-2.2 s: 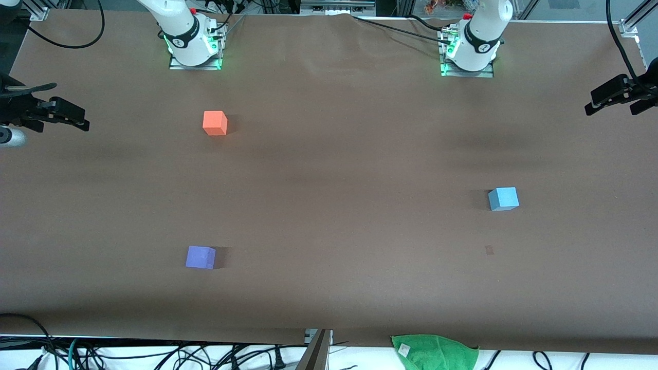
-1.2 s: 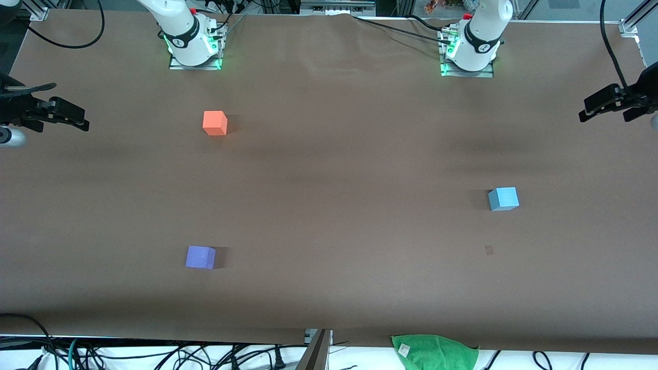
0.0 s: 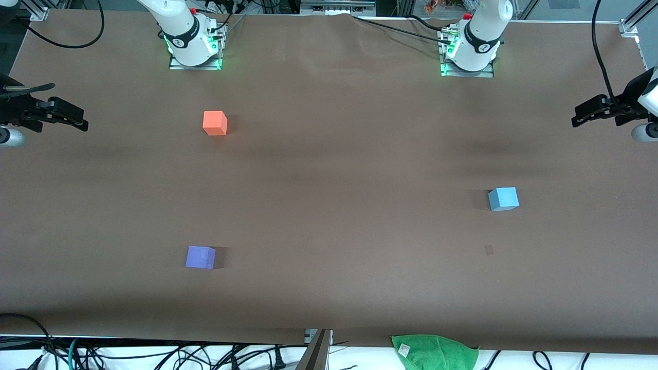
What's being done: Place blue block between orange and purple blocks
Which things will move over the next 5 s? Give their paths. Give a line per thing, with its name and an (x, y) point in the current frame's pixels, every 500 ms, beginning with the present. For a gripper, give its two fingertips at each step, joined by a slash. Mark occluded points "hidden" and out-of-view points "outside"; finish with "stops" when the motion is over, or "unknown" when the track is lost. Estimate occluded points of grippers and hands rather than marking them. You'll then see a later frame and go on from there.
light blue block: (504, 198) (504, 198) (504, 198) (504, 198) (504, 198) (500, 198) (479, 198) (434, 192) (391, 185) hidden hidden
robot's left gripper: (575, 123)/(615, 121) (573, 129)/(612, 125) (533, 162)/(566, 160) (502, 195)/(530, 195) (493, 198)/(520, 199) (489, 197)/(515, 198) (484, 201)/(502, 200) (426, 193)/(442, 187) (347, 181)/(362, 173) (307, 173)/(321, 165) (306, 175)/(329, 161)
robot's right gripper: (43, 128)/(85, 127) (43, 128)/(85, 127) (43, 128)/(85, 127) (43, 128)/(85, 127) (43, 128)/(85, 127) (43, 128)/(85, 127) (43, 128)/(85, 127) (43, 128)/(85, 127) (44, 131)/(86, 130) (52, 143)/(92, 142) (55, 147)/(95, 146)

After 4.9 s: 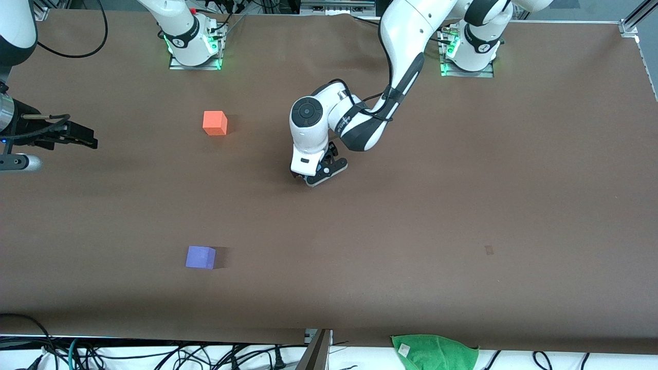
light blue block: hidden (311, 172) (311, 172) (311, 172) (311, 172) hidden hidden (311, 172) (311, 172) (303, 175) (237, 186)
robot's left gripper: (303, 174)/(326, 161) (341, 191)/(366, 175) (433, 198)/(463, 184) (506, 170)/(541, 163) (538, 159)/(574, 156) (533, 157)/(568, 155) (529, 159)/(564, 158) (530, 161)/(566, 159) (544, 161)/(581, 160) (556, 159)/(593, 158) (554, 159)/(592, 158)
robot's right gripper: (55, 146)/(95, 145) (64, 150)/(102, 149) (130, 170)/(166, 165) (212, 177)/(244, 165) (270, 178)/(296, 162) (294, 174)/(317, 158) (298, 176)/(320, 161) (303, 172)/(324, 157) (303, 174)/(323, 159) (297, 179)/(312, 170) (220, 185)/(240, 182)

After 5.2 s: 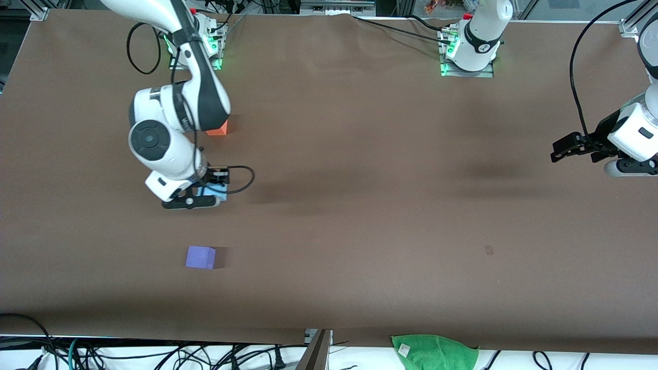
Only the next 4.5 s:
light blue block: (213, 190) (199, 190) (202, 190) (208, 189) stops
robot's right gripper: (202, 185)/(222, 184) (187, 185)/(205, 186) (192, 182)/(209, 183) (200, 184)/(217, 184) (195, 187)/(221, 187) (161, 177)/(193, 176) (123, 161)/(159, 160) (69, 135)/(111, 132) (49, 115)/(94, 112) (50, 108)/(94, 106)

